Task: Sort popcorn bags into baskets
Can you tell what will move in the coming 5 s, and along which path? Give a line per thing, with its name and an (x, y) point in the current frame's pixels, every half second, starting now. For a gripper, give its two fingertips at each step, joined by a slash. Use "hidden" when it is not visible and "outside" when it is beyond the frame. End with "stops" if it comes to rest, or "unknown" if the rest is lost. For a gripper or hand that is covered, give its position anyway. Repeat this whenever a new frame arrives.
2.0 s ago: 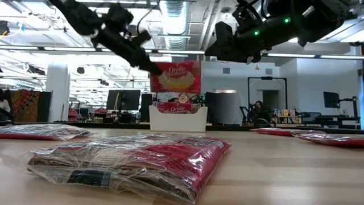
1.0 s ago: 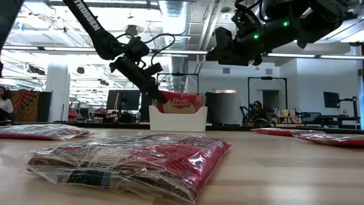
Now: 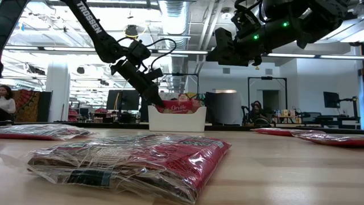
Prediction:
red popcorn bag: (286, 132) (286, 132) (286, 132) (286, 132) (286, 132) (286, 132) (286, 132) (286, 132) (287, 132) (273, 112) (256, 87)
robot's left gripper: (164, 105)/(165, 106) (163, 105)/(164, 106) (164, 103)/(165, 104) (167, 97)/(168, 98) (166, 70)/(166, 70) (165, 74)/(165, 74) (165, 77)/(165, 76) (157, 86)/(158, 85) (154, 90)/(154, 89) (154, 90)/(154, 89) (165, 79)/(165, 78)
robot's right gripper: (206, 59)/(218, 63) (206, 59)/(218, 63) (206, 61)/(219, 65) (207, 63)/(219, 66) (224, 68)/(237, 70) (270, 104)/(284, 104) (282, 110)/(298, 109) (289, 124)/(305, 120) (282, 131)/(297, 127) (287, 138)/(288, 137) (268, 89)/(268, 89)

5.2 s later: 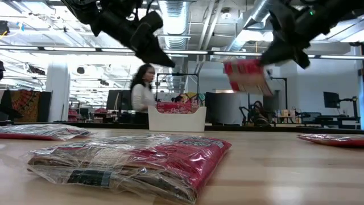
red popcorn bag: (249, 77) (233, 54) (224, 41) (223, 35) (226, 38) (214, 74) (169, 122) (158, 132) (159, 132) (165, 131) (161, 119)
robot's left gripper: (175, 65)/(175, 64) (182, 52)/(183, 52) (187, 42)/(185, 41) (189, 34)/(185, 33) (198, 46)/(198, 46) (184, 64)/(184, 64) (187, 59)/(187, 59) (156, 95)/(152, 95) (161, 123)/(149, 131) (154, 150)/(150, 154) (153, 124)/(153, 124)
robot's right gripper: (257, 64)/(258, 64) (250, 37)/(250, 37) (252, 23)/(252, 23) (255, 18)/(255, 19) (254, 13)/(253, 14) (247, 42)/(247, 46) (241, 49)/(246, 58) (231, 69)/(238, 75) (231, 68)/(237, 74) (231, 68)/(237, 74) (232, 72)/(237, 77)

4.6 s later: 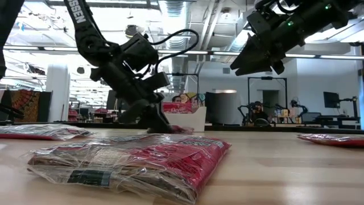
red popcorn bag: (167, 130) (160, 116) (157, 94) (177, 91) (196, 88) (206, 88) (208, 86) (212, 88) (216, 90) (218, 91) (212, 87)
robot's left gripper: (154, 151)/(153, 152) (155, 107)/(155, 107) (153, 71)/(153, 71) (157, 55)/(157, 55) (156, 58)/(154, 57) (184, 60)/(180, 53) (194, 73)/(193, 71) (188, 61)/(188, 61) (182, 72)/(182, 72) (197, 54)/(196, 48) (202, 70)/(202, 66)
robot's right gripper: (231, 68)/(237, 74) (230, 77)/(234, 81) (194, 85)/(200, 86) (172, 87)/(178, 89) (203, 87)/(204, 87) (216, 83)/(216, 83) (218, 80)/(218, 81) (221, 84)/(222, 85) (224, 82)/(224, 82) (226, 84)/(226, 84) (220, 77)/(221, 78)

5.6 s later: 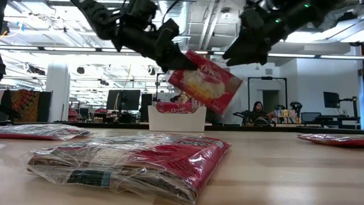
red popcorn bag: (205, 81) (199, 64) (196, 59) (197, 74) (196, 74) (188, 73) (177, 77) (178, 96) (177, 107) stops
robot's left gripper: (197, 67)/(197, 67) (184, 51)/(184, 51) (185, 46)/(185, 46) (180, 64)/(180, 58) (186, 60)/(186, 59) (180, 61)/(180, 61) (167, 64)/(167, 64) (170, 81)/(170, 81) (171, 93)/(172, 93) stops
robot's right gripper: (223, 58)/(227, 65) (228, 46)/(231, 57) (219, 52)/(219, 54) (220, 69)/(220, 69) (217, 63)/(217, 63) (215, 62)/(218, 67) (218, 71)/(223, 76) (218, 70)/(223, 75) (219, 72)/(224, 77) stops

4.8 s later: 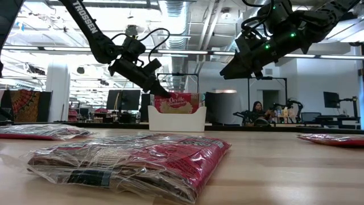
red popcorn bag: (177, 109) (178, 107) (178, 108) (177, 112) (177, 114) stops
robot's left gripper: (170, 95)/(170, 95) (170, 95)/(170, 95) (171, 96)/(171, 96) (169, 102)/(169, 102) (171, 100)/(171, 100) (169, 98)/(170, 99) (166, 68)/(167, 69) (152, 71)/(153, 69) (98, 100)/(95, 97) (61, 103)/(45, 101) (52, 121)/(31, 126)
robot's right gripper: (220, 73)/(224, 78) (220, 73)/(224, 78) (219, 73)/(223, 77) (219, 72)/(223, 77) (219, 72)/(223, 77) (219, 72)/(223, 77) (218, 70)/(222, 75) (219, 64)/(221, 68) (205, 66)/(206, 72) (199, 66)/(202, 73) (199, 66)/(202, 73)

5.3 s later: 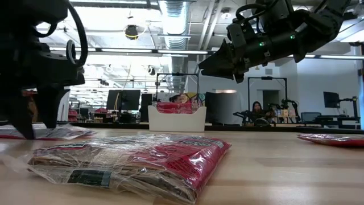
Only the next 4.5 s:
red popcorn bag: (40, 132) (66, 129) (88, 132) (88, 132) (85, 132) (90, 131) (131, 130) (161, 133) (165, 132) (173, 133)
robot's left gripper: (43, 138)/(23, 146) (68, 130)/(68, 130) (130, 70)/(130, 70) (102, 89)/(101, 90) (101, 69)/(98, 69) (98, 71)/(94, 72) (95, 81)/(86, 81) (119, 98)/(107, 107) (128, 126)/(114, 138) (132, 148)/(131, 150)
robot's right gripper: (199, 66)/(202, 73) (199, 65)/(201, 71) (198, 43)/(198, 49) (164, 68)/(167, 73) (124, 123)/(128, 124) (134, 138)/(134, 138) (165, 111)/(165, 111) (188, 121)/(189, 123) (197, 104)/(196, 105) (216, 143)/(209, 133)

